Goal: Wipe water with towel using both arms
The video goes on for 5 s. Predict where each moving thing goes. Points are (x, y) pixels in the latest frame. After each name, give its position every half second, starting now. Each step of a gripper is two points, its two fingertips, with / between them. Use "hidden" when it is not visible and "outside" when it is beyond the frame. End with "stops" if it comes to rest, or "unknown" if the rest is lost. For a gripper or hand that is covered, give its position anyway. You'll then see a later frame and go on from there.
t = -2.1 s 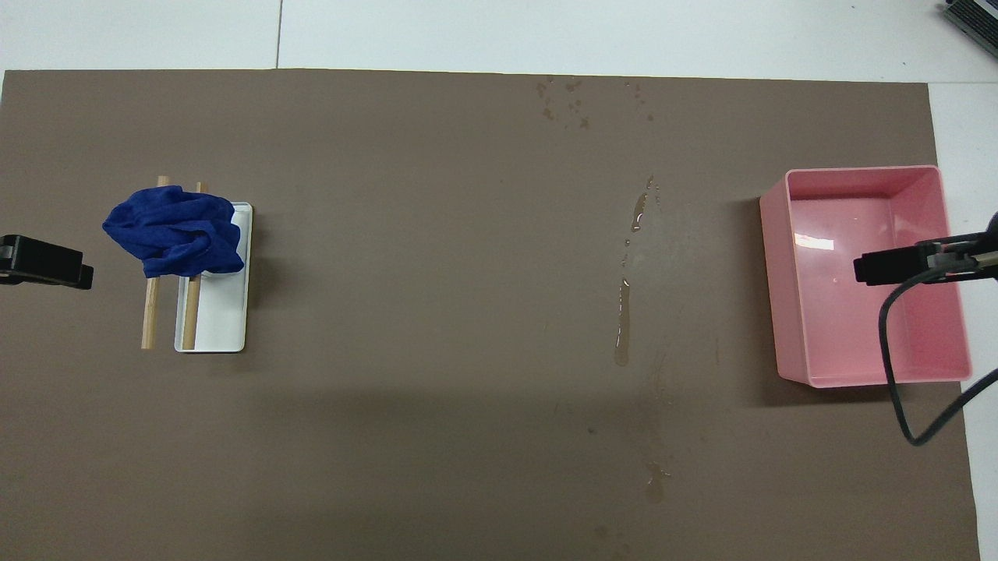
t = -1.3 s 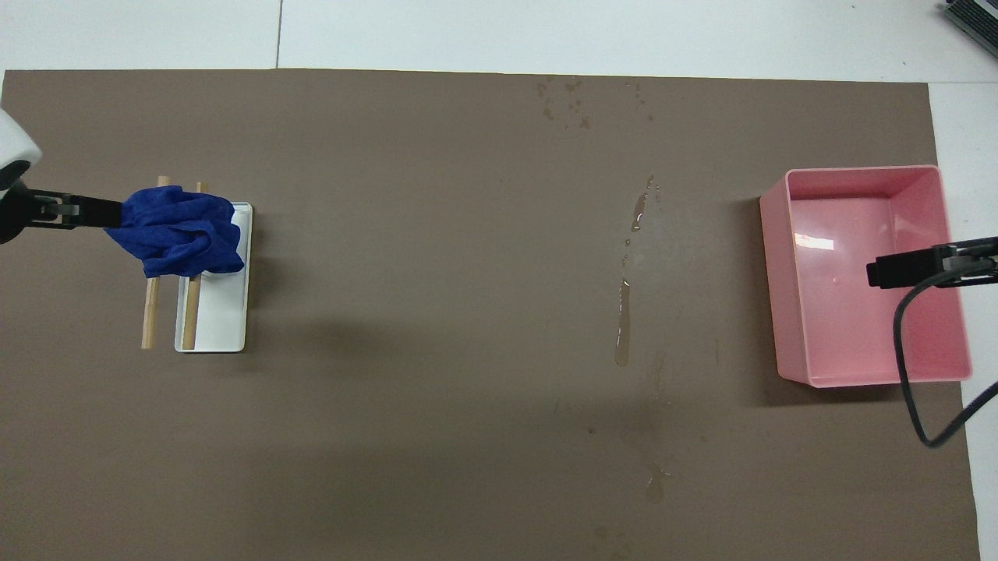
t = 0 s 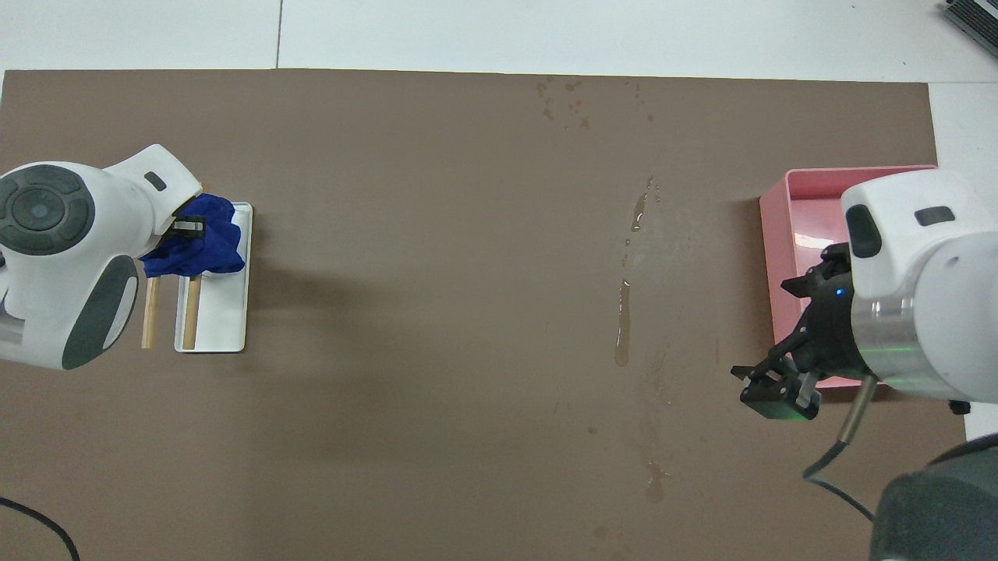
blue towel: (179, 232) (184, 235) (202, 242) (279, 257) (368, 293) (387, 330) (405, 348) (411, 345) (424, 334) (489, 328) (535, 364)
robot's left gripper: (179, 226)/(137, 224) (154, 227)/(144, 227) (169, 230)/(163, 234) (226, 230)/(223, 238) (315, 280)/(313, 289) (374, 341)/(371, 350) (399, 338)/(395, 347) (399, 335)/(396, 344) (370, 321)/(364, 335) (309, 252)/(269, 311) (234, 231)/(165, 262)
robot's right gripper: (790, 292)/(744, 370) (725, 276)/(708, 365) (653, 282)/(638, 368) (555, 299)/(537, 379) (470, 305)/(445, 377) (460, 291)/(432, 354) (432, 306)/(399, 367) (413, 327)/(404, 342) (428, 322)/(426, 326) (482, 316)/(480, 321) (560, 345)/(559, 350)

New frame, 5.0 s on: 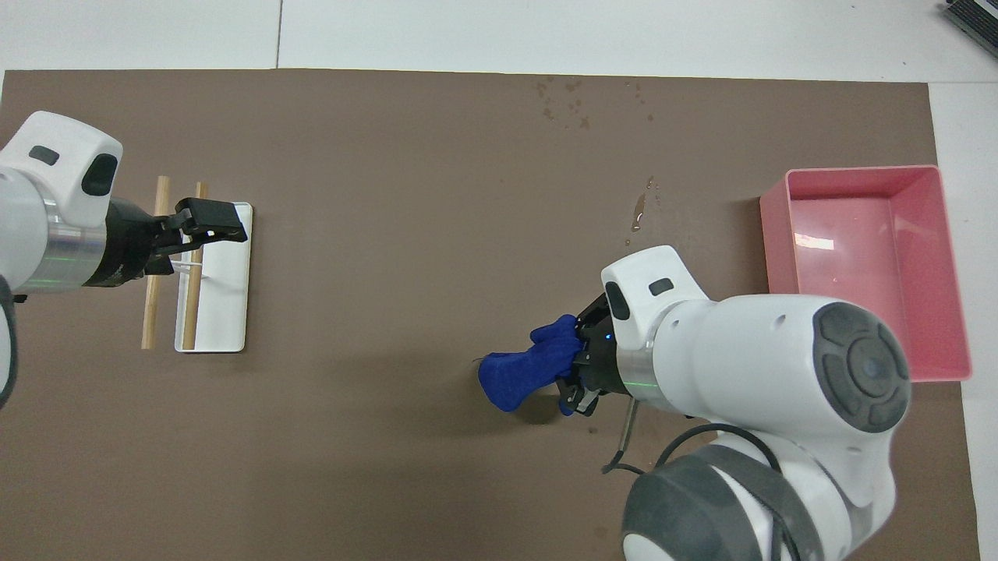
blue towel: (533, 365) (598, 335) (675, 266) (651, 240) (621, 244) (611, 245) (615, 243) (624, 248) (630, 265) (627, 295) (630, 318)
robot's left gripper: (237, 231)/(169, 263) (148, 264)/(62, 268) (112, 264)/(21, 266) stops
robot's right gripper: (557, 346)/(555, 351) (675, 298)/(673, 303) (710, 235)/(708, 240) (677, 198)/(676, 203) (628, 209)/(627, 213) (604, 234)/(602, 238) (614, 237)/(612, 240) (617, 258)/(615, 261) (614, 290)/(611, 293) (599, 330)/(596, 332) (624, 379)/(621, 381)

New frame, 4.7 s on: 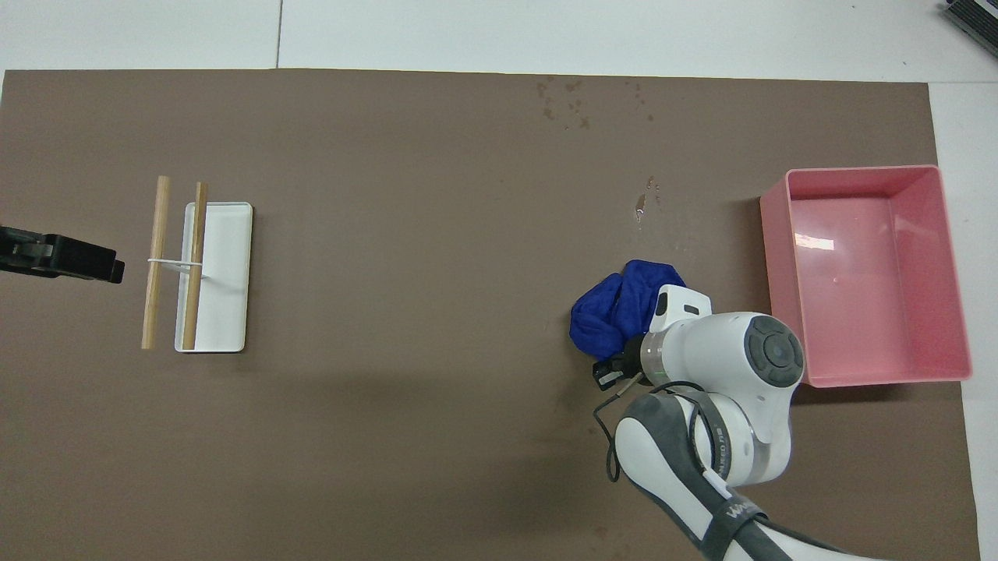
blue towel: (625, 309) (633, 324) (638, 351) (638, 370) (637, 410) (656, 399) (667, 357) (648, 307) (627, 279) (619, 269) (619, 269)
robot's right gripper: (603, 355)/(600, 357) (631, 386)/(628, 388) (633, 415)/(630, 417) (634, 437)/(630, 439) (642, 459)/(638, 461) (667, 439)/(663, 441) (685, 383)/(681, 385) (657, 295)/(654, 297) (605, 261)/(602, 263) (614, 241)/(611, 244) (617, 237)/(614, 239)

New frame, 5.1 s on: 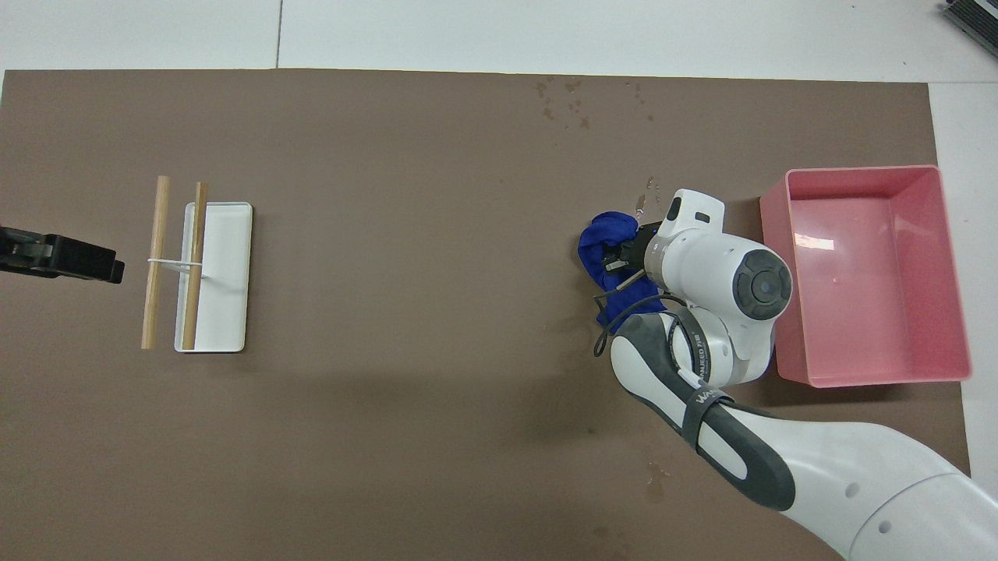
blue towel: (619, 270) (619, 271) (618, 280) (616, 299) (612, 330) (615, 365) (621, 385) (644, 391) (674, 359) (746, 357) (836, 341)
robot's right gripper: (617, 237)/(614, 239) (618, 239)/(614, 241) (614, 256)/(611, 258) (612, 279)/(609, 280) (609, 316)/(606, 318) (611, 358)/(608, 360) (621, 381)/(617, 383) (652, 374)/(649, 376) (708, 365)/(704, 367) (785, 370)/(780, 373) (884, 359)/(879, 363)

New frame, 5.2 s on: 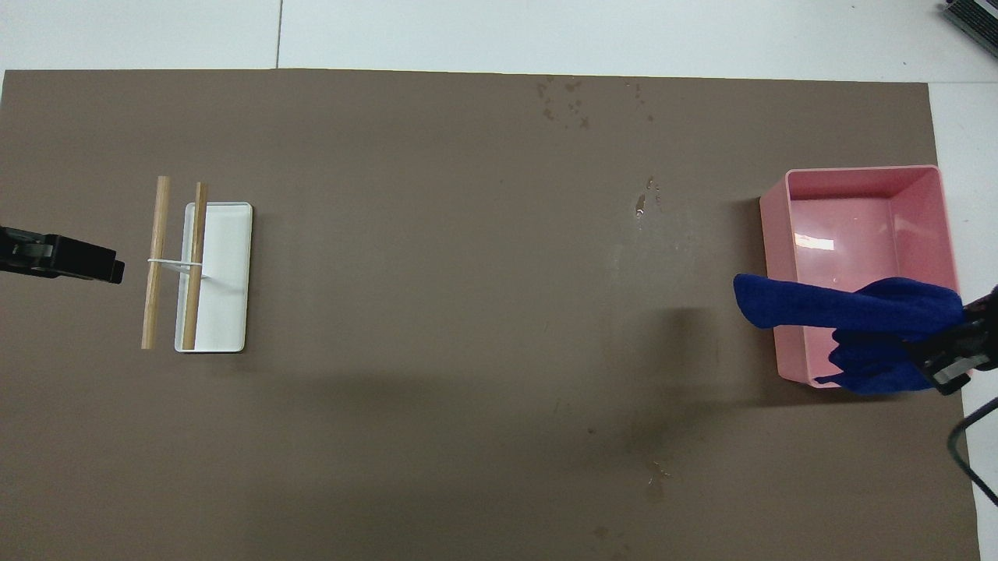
blue towel: (867, 324) (919, 290) (931, 276) (897, 268) (852, 274) (835, 274) stops
robot's right gripper: (927, 341)/(922, 345) outside outside (957, 259)/(954, 263) (949, 240)/(930, 268) (954, 234)/(910, 294) (885, 276)/(820, 332) (894, 341)/(813, 382) (901, 326)/(821, 354) (871, 258)/(791, 281) (867, 250)/(787, 273)

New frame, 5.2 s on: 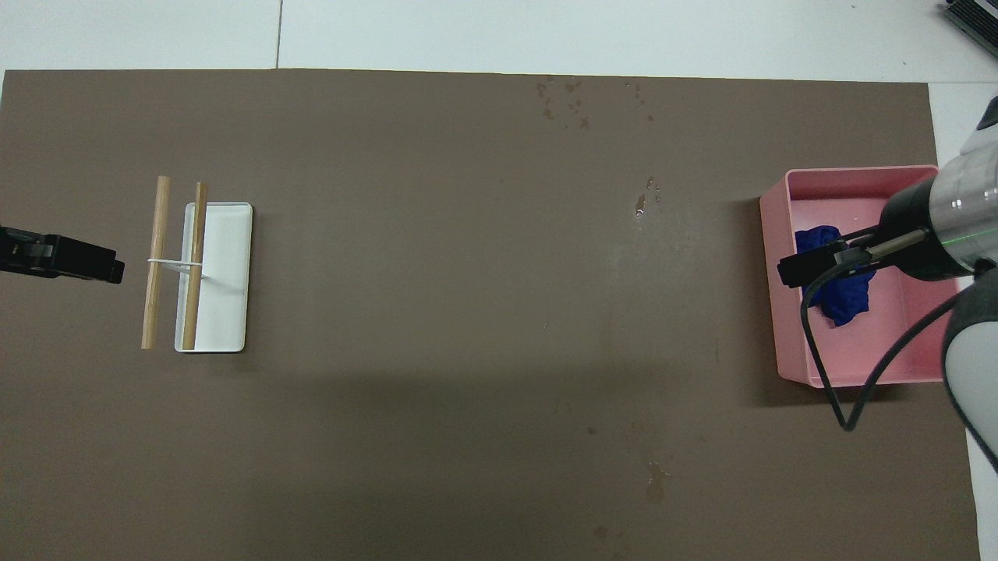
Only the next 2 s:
robot's right gripper: (871, 248)/(790, 271) (890, 247)/(809, 267) (911, 260)/(828, 280) (920, 249)/(835, 269) (913, 249)/(828, 270)

